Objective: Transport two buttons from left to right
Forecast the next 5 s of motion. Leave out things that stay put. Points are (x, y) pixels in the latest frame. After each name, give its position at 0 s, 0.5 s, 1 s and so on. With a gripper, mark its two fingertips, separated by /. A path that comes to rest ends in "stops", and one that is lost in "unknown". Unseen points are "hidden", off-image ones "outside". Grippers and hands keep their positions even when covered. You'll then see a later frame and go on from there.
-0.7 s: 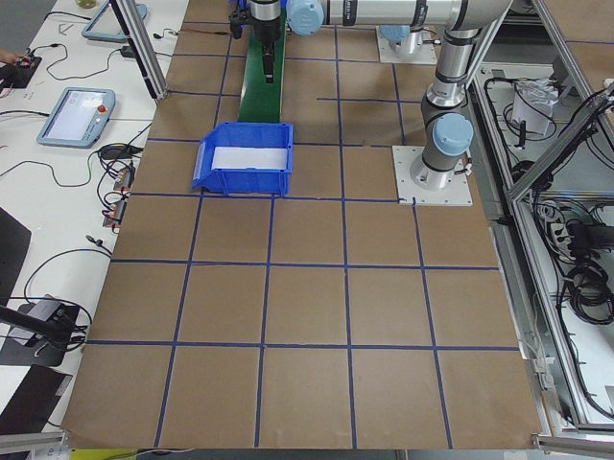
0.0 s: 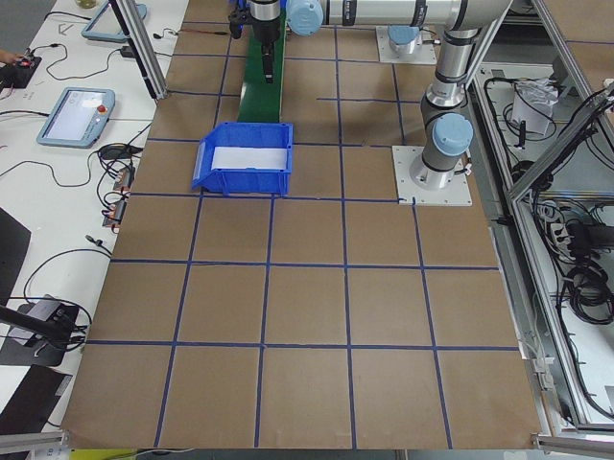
robot's right gripper: outside (274, 6)/(255, 3) (276, 17)/(257, 14) (278, 19)/(259, 17) (277, 18)/(258, 15) (276, 17)/(257, 15) (268, 14)/(257, 13) outside outside outside outside

